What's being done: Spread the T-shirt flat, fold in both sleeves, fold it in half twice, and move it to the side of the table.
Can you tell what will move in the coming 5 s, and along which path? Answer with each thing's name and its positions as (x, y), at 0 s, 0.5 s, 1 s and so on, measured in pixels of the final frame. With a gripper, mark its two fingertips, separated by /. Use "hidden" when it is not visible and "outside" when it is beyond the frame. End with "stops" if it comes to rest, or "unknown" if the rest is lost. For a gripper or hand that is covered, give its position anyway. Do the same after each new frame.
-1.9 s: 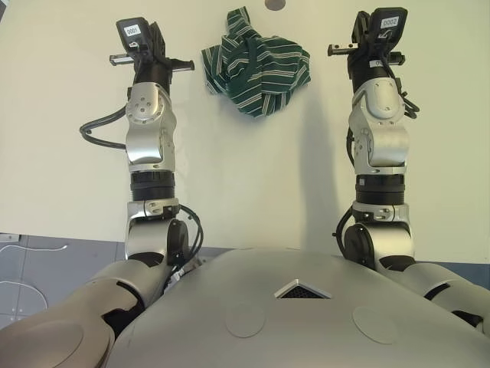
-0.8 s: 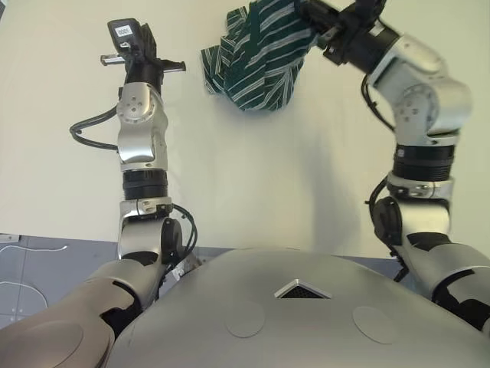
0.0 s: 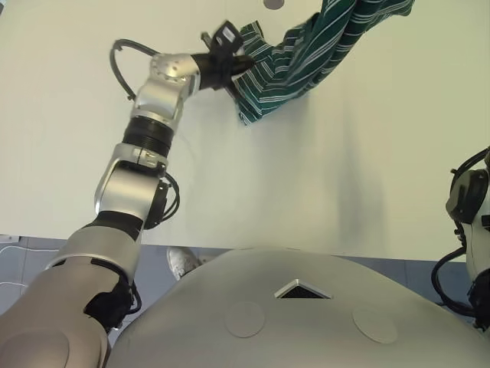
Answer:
green striped T-shirt: (312, 51) (314, 84) (310, 90) (292, 75) (266, 29) (267, 27) (274, 84) (278, 123) (280, 138) (281, 138) (284, 137)
left gripper: (253, 60)/(253, 64) (245, 113)/(245, 117) (256, 105)/(256, 109) (249, 60)/(249, 62) (230, 0)/(230, 0) outside (212, 156)/(211, 160) (198, 151)/(198, 162) (177, 150)/(179, 163) (173, 149)/(179, 156) (200, 149)/(204, 152)
right gripper: outside (379, 0)/(376, 0) (365, 0)/(362, 0) (356, 0)/(354, 1) outside outside (339, 176)/(340, 182) (352, 155)/(355, 165) (344, 106)/(347, 117) (311, 62)/(310, 66) (313, 54)/(311, 58)

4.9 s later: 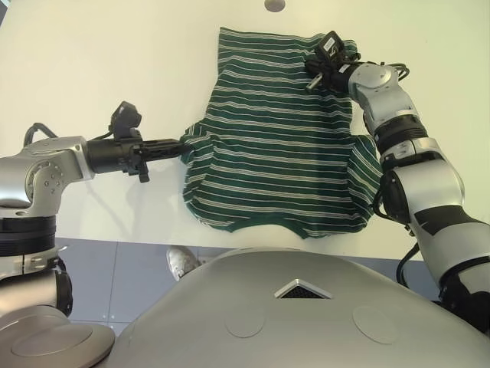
green striped T-shirt: (283, 137) (289, 136) (289, 137) (288, 137) (288, 138) (285, 136) (282, 135) (282, 136) (281, 138) (278, 125) (276, 98)
left gripper: (188, 145)/(192, 148) (245, 163)/(250, 168) (237, 148)/(243, 155) (228, 132)/(236, 142) (220, 117)/(229, 130) (213, 115)/(220, 127) (206, 141)/(210, 159) (219, 181)/(217, 199) (226, 180)/(226, 186) (226, 130)/(226, 135) (231, 76)/(232, 81)
right gripper: (306, 61)/(305, 65) (340, 27)/(337, 31) (355, 79)/(353, 83) (370, 131)/(369, 135) (385, 182)/(384, 187) (348, 171)/(346, 179) (328, 184)/(326, 203) (334, 192)/(338, 211) (331, 195)/(333, 200) (335, 143)/(335, 149) (324, 76)/(323, 81)

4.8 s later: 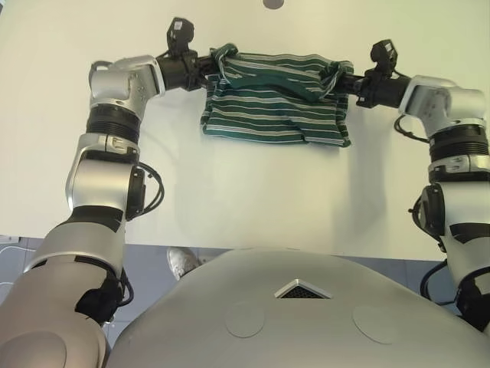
green striped T-shirt: (276, 99) (276, 98) (276, 97) (273, 94) (290, 117) (292, 131) (298, 117) (295, 117) (293, 117) (288, 118) (280, 112)
left gripper: (227, 61)/(227, 67) (238, 99)/(240, 103) (250, 136)/(252, 140) (243, 133)/(245, 136) (201, 100)/(202, 103) (203, 87)/(203, 90) (242, 80)/(243, 84) (250, 109)/(250, 114) (257, 139)/(257, 144) (254, 157)/(253, 163) (238, 126)/(239, 131)
right gripper: (330, 79)/(329, 84) (315, 71)/(314, 76) (299, 62)/(298, 67) (315, 71)/(314, 75) (315, 149)/(315, 153) (318, 107)/(318, 111) (322, 83)/(322, 87) (327, 111)/(327, 116) (332, 139)/(333, 145) (332, 158)/(333, 165) (320, 132)/(319, 140)

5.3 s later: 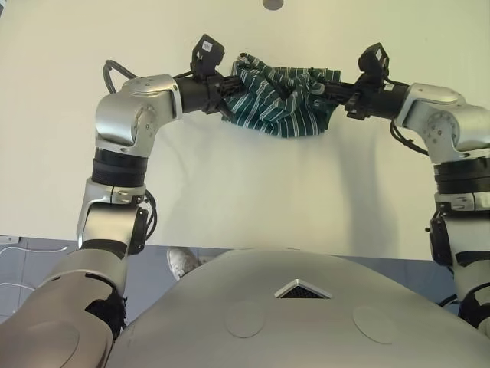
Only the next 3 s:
green striped T-shirt: (281, 97) (280, 90) (288, 86) (423, 109) (480, 133) stops
left gripper: (249, 81)/(250, 86) (250, 68)/(252, 72) (233, 89)/(234, 92) (197, 50)/(200, 52) (167, 14)/(171, 15) (167, 8)/(171, 7) (170, 29)/(173, 28)
right gripper: (313, 87)/(312, 93) (302, 50)/(301, 54) (281, 63)/(280, 67) (410, 105)/(406, 109) (432, 25)/(428, 26) (418, 1)/(414, 2) (402, 0)/(398, 0)

